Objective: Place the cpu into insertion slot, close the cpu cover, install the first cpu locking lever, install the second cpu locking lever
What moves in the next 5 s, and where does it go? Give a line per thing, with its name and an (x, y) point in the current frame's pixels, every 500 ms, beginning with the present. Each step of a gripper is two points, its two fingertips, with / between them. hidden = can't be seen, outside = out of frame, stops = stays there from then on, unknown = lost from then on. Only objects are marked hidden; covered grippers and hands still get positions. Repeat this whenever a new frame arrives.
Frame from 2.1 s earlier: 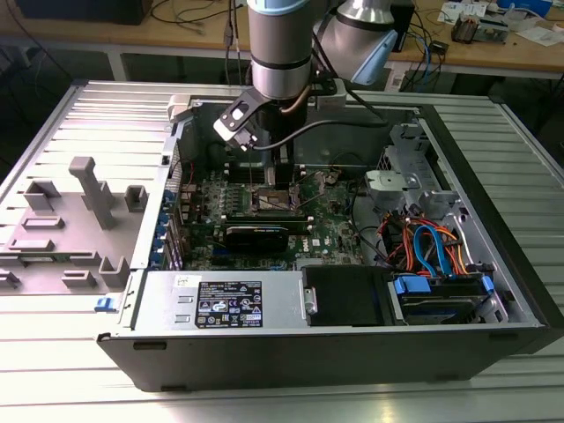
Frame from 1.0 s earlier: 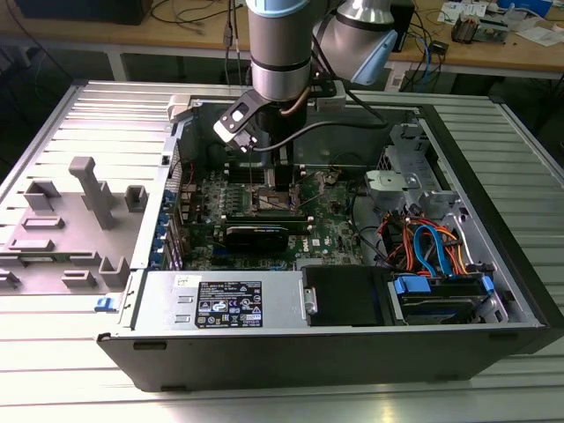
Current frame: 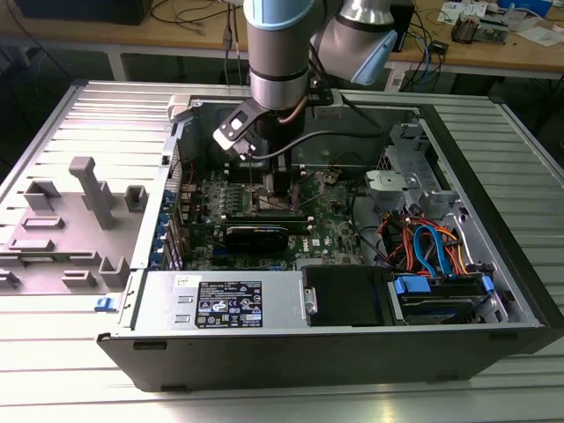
gripper: (280, 195)/(278, 177) (279, 199)/(277, 181) (277, 201)/(275, 183) (277, 201)/(275, 183) (276, 202)/(275, 184) (276, 204)/(274, 186) (276, 206)/(274, 187) stops

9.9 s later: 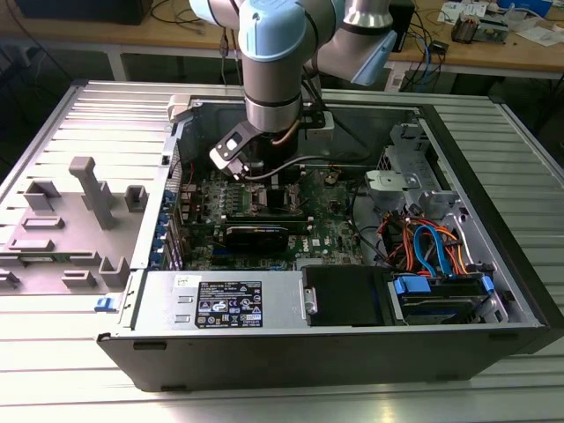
gripper: (275, 211)/(274, 189) (274, 208)/(273, 187) (274, 202)/(273, 184) (273, 199)/(273, 187) (273, 193)/(273, 193) (273, 193)/(273, 193) (273, 193)/(273, 193) (273, 193)/(273, 193) (274, 180)/(274, 180) (275, 173)/(275, 173) (275, 171)/(275, 171)

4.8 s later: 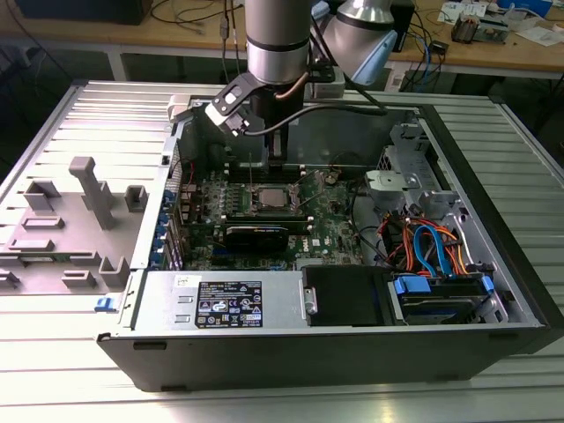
gripper: (275, 172)/(275, 171) (275, 171)/(275, 171) (275, 171)/(275, 171) (276, 171)/(276, 171) (279, 171)/(279, 171) (287, 171)/(287, 171) (290, 171)/(290, 171) (294, 171)/(294, 171) (296, 171)/(296, 171) stops

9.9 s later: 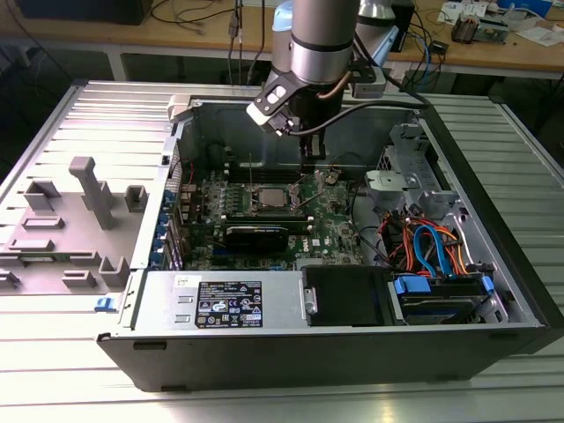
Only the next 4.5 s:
gripper: (307, 171)/(307, 171) (308, 171)/(308, 171) (310, 171)/(310, 171) (311, 171)/(311, 171) (312, 171)/(312, 171) (313, 171)/(313, 171) (314, 171)/(314, 171) (314, 171)/(314, 171) (317, 171)/(317, 171) (323, 172)/(323, 171)

